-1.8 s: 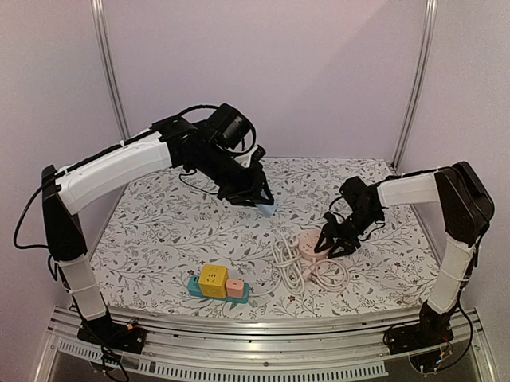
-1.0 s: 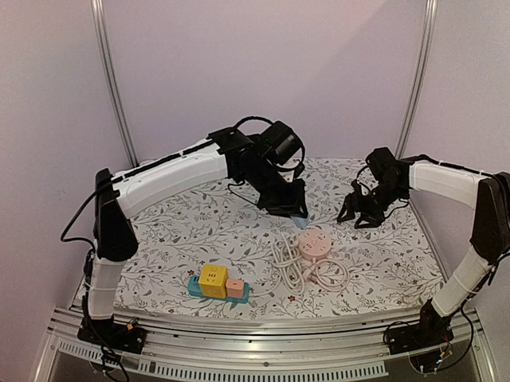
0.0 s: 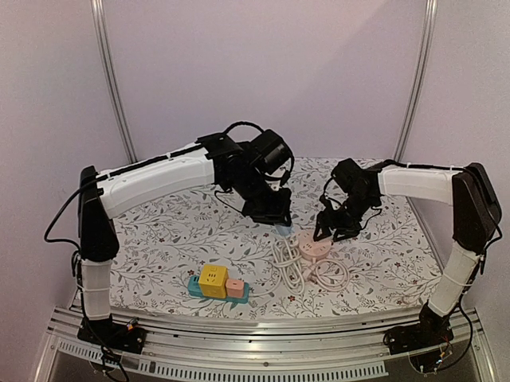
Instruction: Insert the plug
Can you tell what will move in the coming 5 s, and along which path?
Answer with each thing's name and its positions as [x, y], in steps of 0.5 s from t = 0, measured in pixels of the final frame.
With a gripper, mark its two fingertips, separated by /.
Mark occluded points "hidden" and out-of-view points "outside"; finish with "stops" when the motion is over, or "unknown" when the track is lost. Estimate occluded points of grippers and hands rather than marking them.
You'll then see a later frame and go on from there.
light blue plug adapter: [282, 227] [285, 227] [287, 227] [283, 228] [277, 227] [268, 227] [258, 228] [260, 233] stops
round pink power socket with cord: [315, 244] [315, 244] [315, 244] [315, 244] [292, 246] [276, 247] stops
bundled white cord: [287, 265] [287, 265] [287, 265] [287, 265] [275, 271] [267, 275] stops
robot's left gripper: [279, 224]/[290, 224] [293, 211]/[302, 213] [296, 218]/[304, 222] [281, 224]/[289, 229] [277, 219]/[286, 224] [262, 222]/[270, 227] [256, 226]/[265, 230] [258, 228]/[266, 232] [257, 232]/[266, 235] stops
robot's right gripper: [315, 240]/[333, 240] [323, 242]/[343, 242] [342, 221]/[356, 225] [333, 233]/[344, 235] [314, 242]/[325, 242] [292, 250]/[303, 247] [305, 240]/[318, 239] [309, 230]/[330, 230] [314, 234]/[340, 234] [318, 237]/[343, 236] [320, 240]/[346, 238]

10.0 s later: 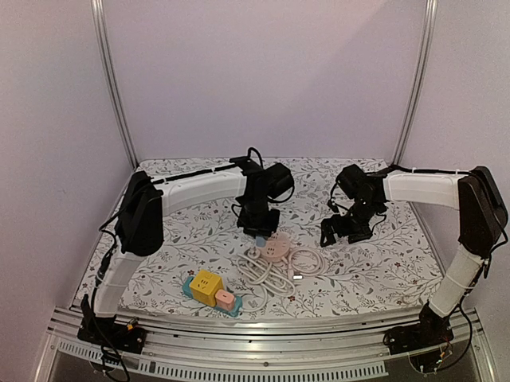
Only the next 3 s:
robot's left gripper: [257, 239]/[266, 241] [255, 240]/[270, 243] [250, 228]/[272, 232] [237, 190]/[272, 193] [200, 159]/[237, 163] [142, 162]/[179, 166] [114, 201]/[148, 200]
robot's right gripper: [322, 245]/[349, 242] [323, 246]/[350, 242] [323, 245]/[350, 243] [320, 234]/[347, 234] [316, 173]/[342, 176] [337, 115]/[361, 123] [345, 124]/[368, 135]

